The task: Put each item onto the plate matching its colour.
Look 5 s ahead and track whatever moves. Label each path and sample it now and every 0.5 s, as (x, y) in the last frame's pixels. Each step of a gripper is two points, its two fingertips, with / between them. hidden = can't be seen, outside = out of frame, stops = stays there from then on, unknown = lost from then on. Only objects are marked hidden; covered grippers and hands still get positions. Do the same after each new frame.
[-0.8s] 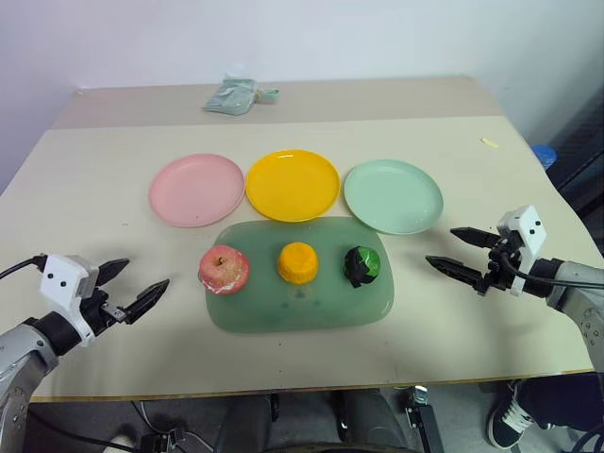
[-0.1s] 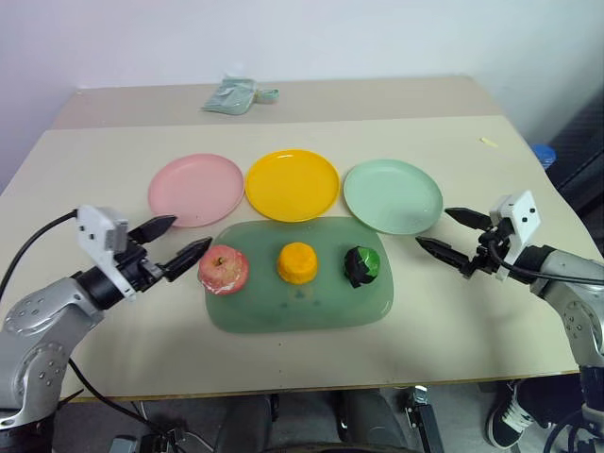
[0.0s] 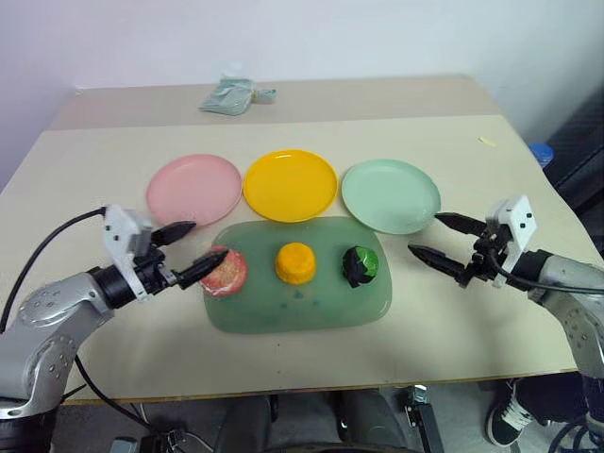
red apple: (224, 270) (218, 256) (192, 205) (185, 195) (189, 204) stops
yellow cake-shaped item: (297, 262) (297, 262) (297, 262) (297, 262) (294, 262) (291, 217) (291, 191) stops
green and black round item: (361, 266) (361, 266) (361, 266) hidden hidden (361, 266) (361, 266) (360, 267) (358, 268) (360, 267) (373, 220)
left gripper: (196, 224)/(229, 250) (208, 223)/(234, 248) (188, 184)/(213, 198) (154, 178)/(186, 197) (167, 225)/(199, 257) (209, 267)/(236, 306) (209, 249)/(242, 283) (217, 245)/(250, 279) (241, 264)/(267, 304) (249, 272)/(273, 315) (244, 267)/(269, 310)
right gripper: (434, 215)/(408, 246) (401, 228)/(378, 266) (368, 230)/(348, 273) (327, 229)/(307, 270) (298, 236)/(278, 270) (288, 199)/(271, 223) (331, 186)/(313, 216) (362, 211)/(344, 242) (360, 233)/(345, 256) (361, 241)/(344, 272) (373, 206)/(357, 227)

